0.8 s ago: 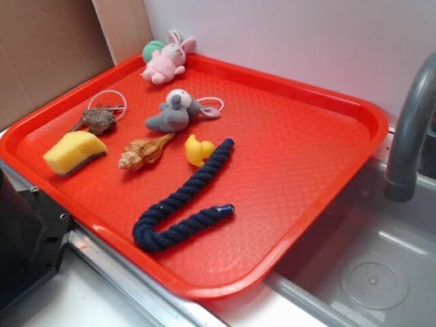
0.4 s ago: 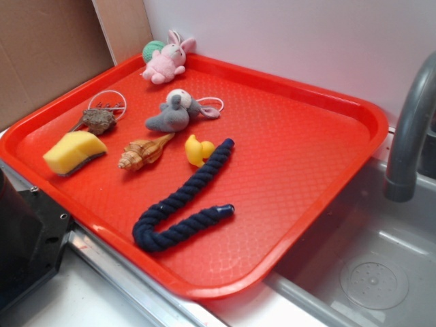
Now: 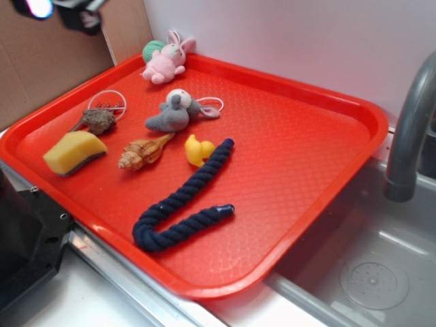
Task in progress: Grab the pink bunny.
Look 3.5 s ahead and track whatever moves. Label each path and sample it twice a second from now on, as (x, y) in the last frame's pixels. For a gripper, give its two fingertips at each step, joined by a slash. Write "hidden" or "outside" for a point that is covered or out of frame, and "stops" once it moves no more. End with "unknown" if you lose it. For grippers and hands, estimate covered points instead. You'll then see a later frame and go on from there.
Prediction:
pink plush bunny: (168, 61) (168, 61) (168, 61) (168, 61) (168, 61) (168, 61) (146, 53) (124, 45)
robot's right gripper: (43, 17)/(84, 29) (105, 58)/(143, 69) (132, 64)/(167, 71) (142, 66)/(176, 72) (148, 70)/(179, 78) (153, 76)/(175, 81) (146, 81)/(167, 86) (115, 48)/(137, 53)

